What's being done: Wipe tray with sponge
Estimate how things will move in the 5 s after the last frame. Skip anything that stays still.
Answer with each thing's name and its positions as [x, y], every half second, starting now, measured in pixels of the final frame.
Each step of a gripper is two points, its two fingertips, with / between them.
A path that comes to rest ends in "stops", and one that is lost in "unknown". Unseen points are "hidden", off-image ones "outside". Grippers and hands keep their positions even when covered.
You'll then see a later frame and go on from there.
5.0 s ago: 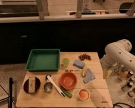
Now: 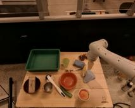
robot's right gripper: [89, 69]/[86, 57] [88, 68]/[85, 57] [88, 68]/[85, 56] [88, 68]/[84, 57] [88, 68]/[84, 57] [85, 68]/[81, 57] [81, 70]/[78, 59] [80, 70]/[78, 59] [80, 71]/[78, 61] [79, 68]/[79, 63] [79, 65]/[79, 65]

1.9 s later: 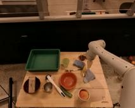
blue sponge: [79, 64] [79, 64] [79, 64] [79, 64] [79, 64] [79, 64] [80, 65] [79, 64] [77, 64] [76, 63] [74, 62]
robot's right gripper: [88, 68]/[84, 57] [85, 68]/[82, 57] [82, 70]/[79, 59] [80, 70]/[78, 59] [80, 71]/[78, 60] [80, 69]/[79, 63] [79, 66]/[79, 65] [80, 65]/[80, 64] [80, 64]/[80, 63] [80, 66]/[79, 62] [82, 67]/[80, 59]

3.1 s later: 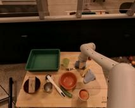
blue sponge: [80, 65] [79, 64] [77, 64] [75, 63] [74, 62] [72, 62] [71, 61] [69, 60] [68, 60] [66, 59] [65, 58]
robot's right gripper: [79, 65]/[79, 65] [80, 65]/[80, 64] [80, 63]/[80, 62] [80, 66]/[79, 62] [81, 67]/[79, 59] [80, 64]/[79, 60] [78, 62]/[77, 60] [74, 60]/[73, 59] [69, 60]/[69, 59] [66, 59]/[66, 58] [63, 59]/[63, 58]

